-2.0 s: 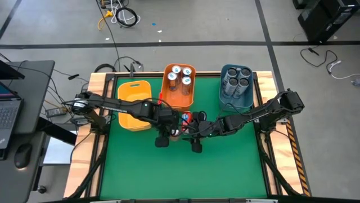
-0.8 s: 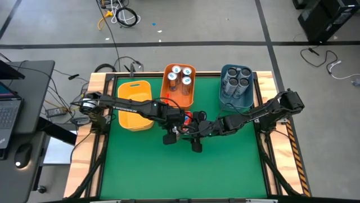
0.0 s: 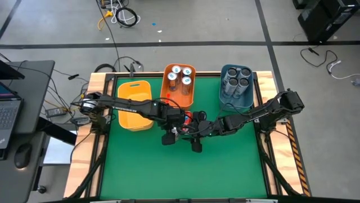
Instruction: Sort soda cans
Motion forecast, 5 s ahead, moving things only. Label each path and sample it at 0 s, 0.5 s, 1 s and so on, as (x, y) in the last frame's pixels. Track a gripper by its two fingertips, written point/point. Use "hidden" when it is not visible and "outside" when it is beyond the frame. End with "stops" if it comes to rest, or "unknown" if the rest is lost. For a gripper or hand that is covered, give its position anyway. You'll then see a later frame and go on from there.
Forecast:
robot's left gripper: (174, 125)/(174, 137) (173, 126)/(174, 138) (174, 127)/(174, 139) (171, 129)/(171, 139) (170, 129)/(170, 138) (170, 135)/(169, 139) (169, 138)/(169, 139) (167, 127)/(167, 137) (170, 130)/(170, 140) stops
robot's right gripper: (182, 138)/(183, 128) (182, 138)/(183, 128) (182, 137)/(183, 129) (183, 133)/(183, 131) (194, 132)/(195, 126) (198, 136)/(198, 136) (191, 140)/(191, 138) (180, 143)/(180, 141) stops

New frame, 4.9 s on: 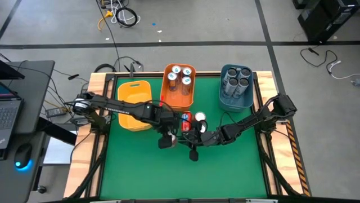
red soda can: (173, 139) (172, 140) (172, 139) (171, 131) (170, 123) (151, 93) (133, 92) (130, 94) (128, 95) stops
robot's left gripper: (171, 128)/(171, 139) (168, 132)/(168, 144) (169, 133)/(169, 146) (171, 134)/(170, 145) (168, 119)/(169, 130) (148, 88)/(154, 98) (129, 88)/(137, 95) (125, 88)/(133, 92) (121, 92)/(132, 97) (121, 86)/(131, 92) (127, 73)/(135, 79)
robot's right gripper: (178, 141)/(178, 139) (178, 143)/(178, 139) (177, 143)/(177, 138) (175, 143)/(175, 139) (180, 140)/(180, 135) (186, 135)/(186, 129) (187, 135)/(187, 129) (187, 135)/(187, 129) (187, 136)/(187, 129) (187, 136)/(187, 129) (190, 131)/(191, 124)

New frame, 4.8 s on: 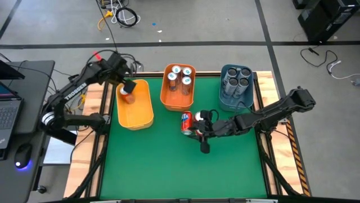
red soda can: (200, 132) (200, 132) (196, 133) (191, 135) (186, 136) (170, 109) (164, 100) (166, 102) (167, 104) (157, 108) (144, 112)
robot's left gripper: (121, 79)/(131, 85) (138, 78)/(140, 81) (142, 98)/(142, 98) (142, 100)/(142, 100) (142, 98)/(142, 98) (138, 80)/(138, 80) (129, 74)/(129, 74) (117, 77)/(117, 77) (115, 81)/(115, 81) (123, 75)/(123, 75) (116, 71)/(116, 71)
robot's right gripper: (187, 135)/(187, 129) (199, 128)/(201, 120) (199, 134)/(204, 121) (196, 139)/(200, 128) (186, 141)/(189, 130) (166, 105)/(170, 93) (165, 103)/(169, 92) (167, 105)/(171, 94) (168, 107)/(171, 95) (156, 113)/(158, 102) (142, 113)/(144, 102)

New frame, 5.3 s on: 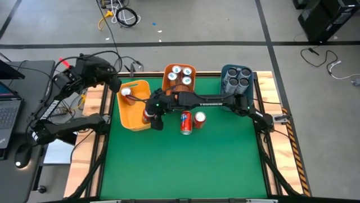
yellow plastic bin: (135, 105) (142, 111) (151, 119) stops
red soda can: (129, 96) (134, 103) (141, 111) stops
red soda can: (148, 114) (156, 120) hidden hidden hidden (153, 108) stops
robot's left gripper: (116, 72)/(116, 72) (117, 73)/(117, 73) (118, 74)/(118, 74) (118, 74)/(118, 74) (118, 74)/(118, 74) (121, 76)/(121, 76) (120, 76)/(120, 76) (122, 76)/(122, 76) (122, 79)/(122, 79) stops
robot's right gripper: (147, 119)/(148, 108) (156, 125)/(156, 115) (156, 127)/(157, 116) (153, 107)/(156, 97) (152, 105)/(155, 95) (151, 105)/(154, 93) (160, 100)/(161, 94) (196, 115)/(197, 108) (199, 122)/(199, 108) (201, 124)/(201, 111) (201, 125)/(200, 115)

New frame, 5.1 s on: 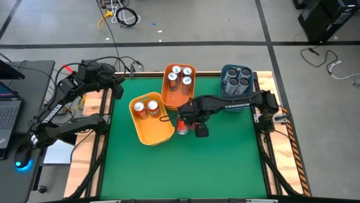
red soda can: (192, 121) (166, 116) (159, 113) (162, 118) stops
red soda can: (182, 123) (178, 123) (182, 122) (187, 122) (193, 122) (200, 122) (207, 122) (215, 122) (222, 122) (228, 125) (226, 136)
robot's right gripper: (199, 126)/(198, 115) (176, 120)/(176, 108) (167, 118)/(167, 107) (169, 122)/(168, 111) (167, 123)/(167, 112) (164, 123)/(164, 111) (163, 119)/(162, 106) (191, 108)/(195, 98) (215, 118)/(222, 113) (225, 126)/(231, 123) (213, 138)/(218, 134)

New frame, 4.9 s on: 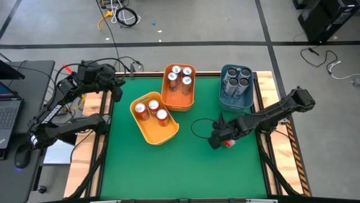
red soda can: (226, 136) (227, 136) (227, 136) (227, 137) (228, 137) (210, 136) (189, 138) (187, 142) (188, 144) stops
robot's left gripper: (125, 81)/(125, 81) (125, 83)/(125, 83) (125, 83)/(125, 83) (125, 83)/(125, 83) (125, 83)/(125, 83) (125, 83)/(125, 83) (125, 83)/(125, 83) (131, 84)/(131, 84) (151, 101)/(151, 101) (166, 115)/(166, 115) (169, 116)/(169, 116)
robot's right gripper: (215, 138)/(220, 134) (213, 140)/(219, 134) (216, 137)/(221, 130) (217, 137)/(224, 126) (219, 142)/(221, 132) (203, 139)/(205, 129) (176, 144)/(178, 133) (181, 144)/(183, 135) (181, 147)/(183, 136) (182, 149)/(183, 137) (182, 144)/(183, 130)

